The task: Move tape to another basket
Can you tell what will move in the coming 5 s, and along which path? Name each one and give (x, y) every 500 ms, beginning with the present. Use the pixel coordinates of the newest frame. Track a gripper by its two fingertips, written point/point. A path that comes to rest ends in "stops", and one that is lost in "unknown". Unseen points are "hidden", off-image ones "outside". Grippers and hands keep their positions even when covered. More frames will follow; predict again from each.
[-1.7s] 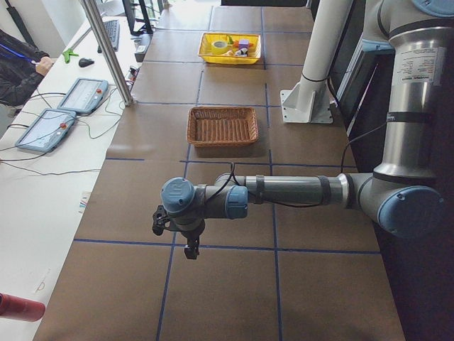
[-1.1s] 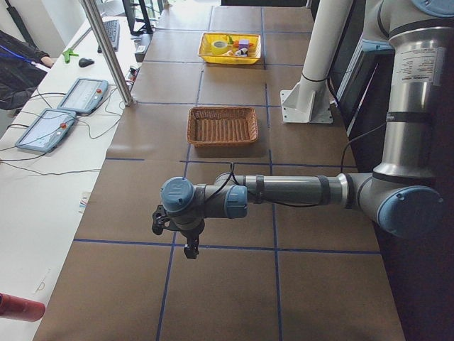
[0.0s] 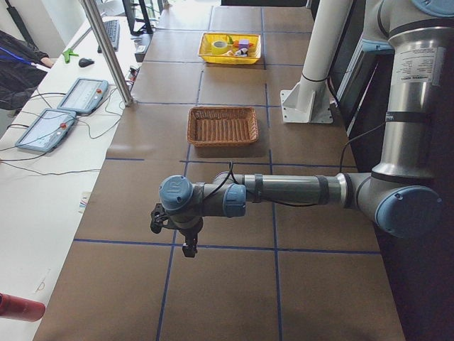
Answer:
yellow tape roll: (219, 48) (219, 48) (219, 48) (219, 48) (219, 48) (219, 48) (219, 48) (219, 48) (220, 48) (219, 44) (216, 37)
robot's left gripper: (195, 251)/(200, 226) (195, 251)/(200, 225) (195, 249)/(199, 224) (194, 248)/(199, 223) (194, 247)/(198, 222) (194, 247)/(198, 222) (194, 247)/(198, 222) (194, 247)/(198, 221) (194, 246)/(199, 221) (193, 243)/(198, 218) (192, 234)/(198, 210)
robot's right gripper: (227, 5)/(227, 0) (222, 5)/(222, 0) (210, 11)/(210, 5) (211, 24)/(212, 18) (215, 37)/(216, 31) (219, 41)/(219, 35) (221, 45)/(222, 38) (223, 48)/(223, 41) (223, 48)/(223, 45) (220, 42)/(220, 41) (217, 31)/(217, 30)

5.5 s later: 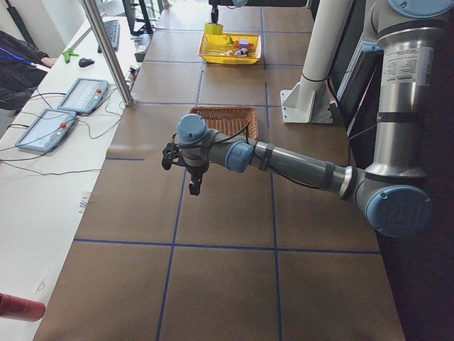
yellow tape roll: (214, 29) (219, 34) (225, 40) (238, 43) (248, 46) (254, 48) (260, 50) (263, 51) (261, 50) (260, 49) (257, 53)
robot's left gripper: (198, 193)/(203, 171) (212, 146)/(212, 125) (221, 109)/(216, 89) (235, 87)/(229, 67) (246, 63)/(239, 46) (251, 52)/(243, 35) (255, 50)/(246, 34) (257, 50)/(248, 34) (256, 49)/(249, 36) (253, 42)/(253, 42) (254, 41)/(254, 41)
robot's right gripper: (216, 32)/(216, 32) (218, 41)/(219, 42) (226, 48)/(227, 49) (241, 53)/(242, 55) (251, 54)/(252, 56) (257, 55)/(257, 57) (263, 59)/(263, 62) (266, 63)/(267, 66) (266, 63)/(267, 66) (264, 57)/(268, 67) (264, 56)/(267, 67)

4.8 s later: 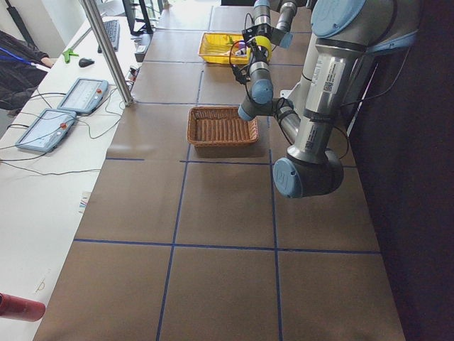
yellow tape roll: (259, 49) (254, 59) (249, 70) (242, 81) (232, 93) (227, 105) (226, 116) (225, 126) stops
robot's left gripper: (254, 41)/(254, 41) (255, 45)/(255, 45) (247, 59)/(247, 59) (237, 75)/(237, 75) (229, 86)/(229, 86) (225, 99)/(225, 98) (228, 112)/(228, 112) (226, 118)/(226, 117) (217, 123)/(219, 112) (199, 135)/(204, 121) (190, 162)/(198, 146)
robot's right gripper: (264, 56)/(267, 67) (262, 54)/(266, 66) (245, 47)/(248, 57) (222, 40)/(223, 45) (209, 41)/(209, 38) (208, 33)/(206, 27) (212, 21)/(209, 15) (216, 13)/(212, 8) (217, 11)/(214, 6) (220, 9)/(217, 3) (226, 5)/outside

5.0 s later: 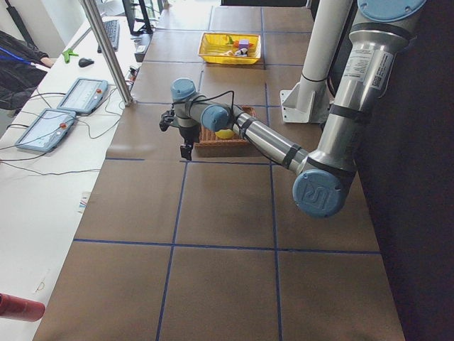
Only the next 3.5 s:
robot's left gripper: (190, 160)/(197, 144) (188, 194)/(195, 174) (183, 226)/(190, 204) (186, 243)/(194, 218) (199, 257)/(204, 231) stops

